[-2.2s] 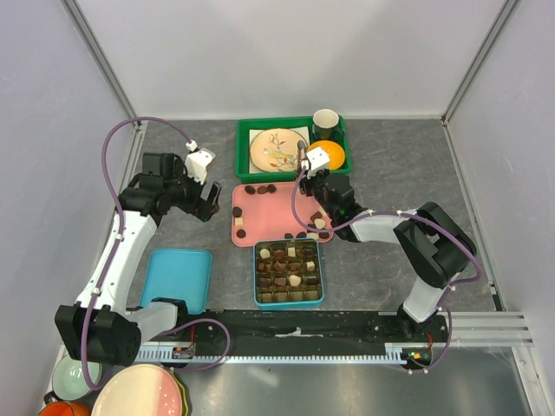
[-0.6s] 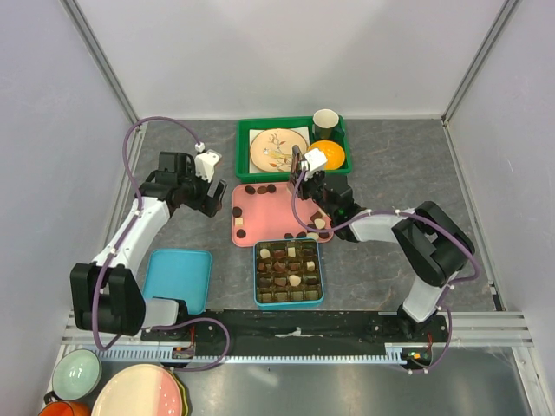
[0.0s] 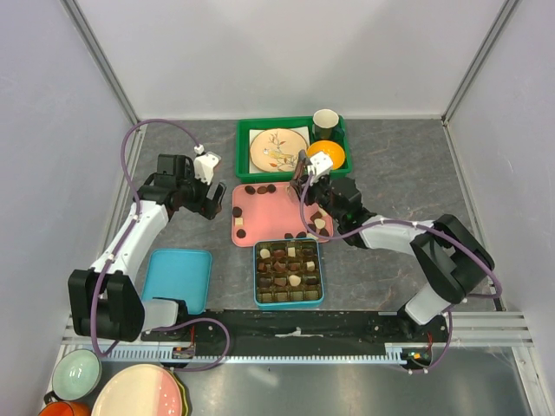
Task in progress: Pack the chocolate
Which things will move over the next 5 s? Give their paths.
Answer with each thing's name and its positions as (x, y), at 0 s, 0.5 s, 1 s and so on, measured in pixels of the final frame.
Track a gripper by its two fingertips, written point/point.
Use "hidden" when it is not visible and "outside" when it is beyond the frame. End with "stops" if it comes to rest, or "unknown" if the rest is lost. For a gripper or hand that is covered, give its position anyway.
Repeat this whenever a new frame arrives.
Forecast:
metal tongs: (297, 175) (291, 172) (291, 172) (281, 195) (267, 257) (265, 274) (270, 266) (282, 247) (294, 229) (298, 217) (299, 211)
pink tray: (282, 213) (282, 213) (282, 213) (282, 213) (282, 213) (282, 213) (282, 213) (282, 213) (282, 214) (283, 219) (286, 228)
blue chocolate tin: (288, 274) (288, 274) (288, 274) (288, 274) (288, 274) (288, 274) (288, 274) (288, 274) (288, 274) (286, 281) (283, 292)
round white chocolate: (291, 192) (289, 190) (289, 190) (270, 212) (262, 276) (263, 297) (263, 297) (263, 297) (262, 298) (260, 302) (255, 310)
round dark chocolate: (271, 188) (271, 188) (271, 188) (271, 188) (271, 188) (271, 188) (271, 188) (271, 188) (272, 188) (277, 193) (283, 202)
oval brown chocolate: (262, 190) (262, 190) (262, 190) (262, 190) (262, 190) (262, 190) (262, 190) (262, 190) (263, 190) (268, 194) (273, 201)
oval dark chocolate: (250, 190) (250, 190) (250, 190) (250, 190) (250, 190) (250, 190) (250, 190) (250, 190) (250, 190) (256, 192) (261, 198)
robot's left gripper: (196, 195)/(220, 208) (195, 195)/(219, 209) (195, 195)/(219, 209) (195, 197)/(218, 211) (195, 199)/(219, 213) (195, 200)/(219, 214) (203, 196)/(226, 209) (222, 186)/(238, 195) (227, 195)/(237, 200) (244, 198)/(244, 199) (244, 206)/(250, 208)
robot's right gripper: (291, 181)/(299, 175) (286, 179)/(296, 172) (288, 177)/(294, 173) (276, 197)/(281, 191) (262, 271)/(265, 264) (261, 283)/(265, 272) (263, 278)/(269, 265) (271, 247)/(277, 238) (283, 231)/(290, 224) (291, 219)/(297, 213) (290, 215)/(295, 210)

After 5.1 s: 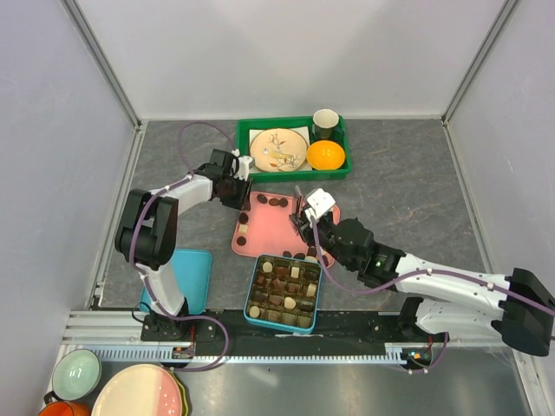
metal tongs: (299, 211) (299, 199) (310, 184) (312, 172) (316, 162) (323, 155) (323, 160) (319, 169) (292, 192) (285, 191) (284, 191)
round white chocolate: (254, 311) (254, 311) (254, 311) (254, 311) (254, 308) (254, 301) stops
robot's left gripper: (243, 207)/(250, 209) (240, 207)/(248, 210) (239, 216)/(245, 224) (267, 246)/(270, 258) (270, 243)/(274, 258) (273, 243)/(275, 252) (266, 234)/(274, 253) (240, 171)/(261, 193) (271, 153)/(290, 177) (270, 160)/(289, 184) (265, 159)/(286, 183)
robot's right gripper: (290, 215)/(296, 210) (291, 206)/(299, 201) (305, 190)/(312, 187) (306, 179)/(313, 176) (310, 175)/(315, 172) (316, 154)/(321, 152) (319, 164)/(325, 161) (313, 175)/(317, 171) (285, 201)/(288, 196) (276, 197)/(279, 193) (270, 195)/(274, 190)

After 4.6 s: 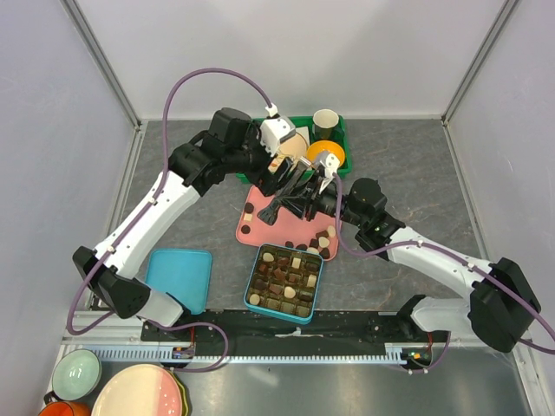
metal tongs: (284, 191) (284, 191) (284, 192) (297, 185) (295, 179) (292, 174) (290, 171) (290, 171) (290, 172) (291, 181) (291, 211)
round dark chocolate: hidden hidden hidden (288, 194) (288, 194) (288, 194) (288, 194) (288, 194) (287, 195) (285, 203) (279, 233)
robot's left gripper: (270, 160)/(289, 184) (265, 158)/(285, 183) (265, 159)/(285, 184) (228, 144)/(252, 163) (204, 184)/(227, 193) (204, 191)/(226, 201) (203, 188)/(225, 199) (202, 189)/(225, 199) (202, 189)/(225, 199) (202, 190)/(224, 201) (201, 196)/(223, 207)
robot's right gripper: (276, 197)/(279, 193) (270, 195)/(273, 190) (269, 194)/(270, 192) (286, 182)/(288, 181) (286, 182)/(290, 179) (277, 169)/(292, 162) (284, 167)/(297, 162) (281, 170)/(293, 165) (282, 173)/(292, 169) (286, 174)/(294, 170) (275, 219)/(280, 211)

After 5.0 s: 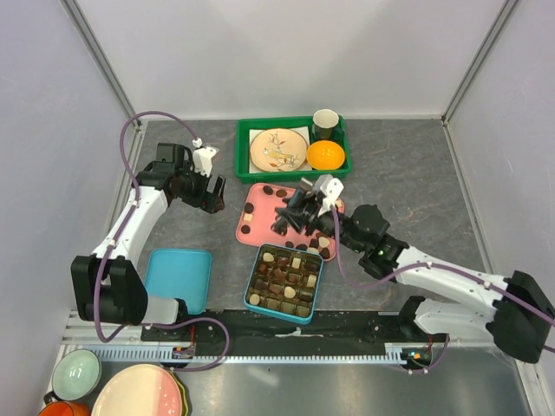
metal tongs: (292, 206) (282, 258) (280, 275) (277, 272) (275, 236) (277, 173) (278, 170) (281, 175) (287, 184) (291, 200) (285, 250)
round dark chocolate: (279, 228) (278, 280) (274, 298) (271, 303) stops
oval brown chocolate: (281, 193) (281, 193) (281, 193) (281, 193) (281, 193) hidden (281, 193) (281, 198) (280, 206) (281, 221) (287, 276)
robot's right gripper: (277, 207)/(283, 199) (269, 265)/(271, 256) (263, 281)/(265, 272) (259, 282)/(263, 269) (261, 229)/(264, 224) (268, 173)/(275, 168) (269, 172)/(279, 164) (270, 173)/(280, 166) (274, 177)/(278, 174) (276, 207)/(279, 201) (278, 269)/(279, 262)

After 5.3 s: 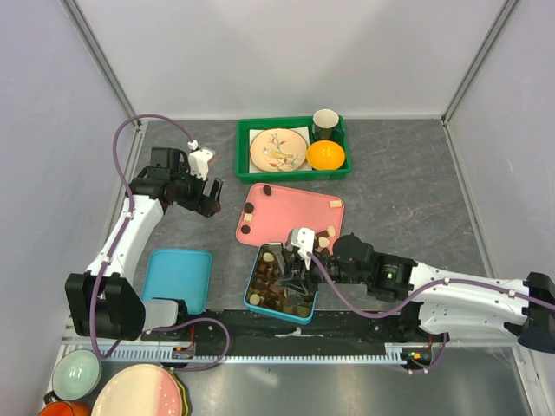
metal tongs: (283, 276) (282, 272) (274, 229) (267, 186) (264, 167) (264, 165) (264, 165) (268, 167) (286, 173) (302, 215) (302, 256)
oval dark chocolate: (267, 190) (267, 190) (267, 190) (267, 190) (267, 190) (267, 190) (267, 190) (269, 191) (280, 197) (300, 243) (309, 288)
robot's right gripper: (275, 282)/(276, 275) (271, 282)/(274, 271) (271, 278)/(274, 268) (263, 195)/(269, 190) (253, 172)/(264, 164) (255, 166)/(267, 159) (257, 169)/(267, 164) (259, 167)/(266, 164) (274, 176)/(279, 172) (292, 223)/(296, 216) (293, 272)/(294, 265)

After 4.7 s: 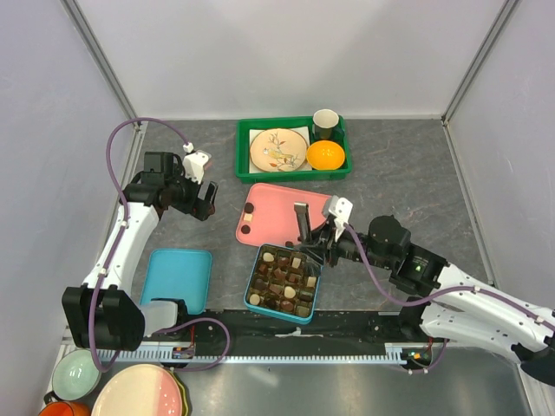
metal tongs: (307, 238) (300, 267) (298, 266) (336, 211) (370, 208) (381, 185) (390, 190) (390, 180) stops
oval dark chocolate: (310, 269) (308, 299) (303, 309) stops
robot's left gripper: (189, 197)/(214, 210) (189, 197)/(214, 210) (189, 198)/(214, 211) (189, 198)/(213, 211) (191, 208)/(214, 221) (192, 214)/(214, 229) (199, 222)/(218, 235) (206, 244)/(218, 255) (198, 252)/(213, 266) (200, 255)/(213, 269) (207, 262)/(213, 269)
robot's right gripper: (294, 246)/(297, 239) (290, 279)/(292, 272) (285, 283)/(290, 270) (325, 215)/(329, 213) (370, 201)/(374, 201) (375, 185)/(394, 184) (374, 174)/(396, 173) (345, 210)/(355, 210) (336, 220)/(343, 220) (332, 207)/(333, 207) (335, 200)/(339, 200)

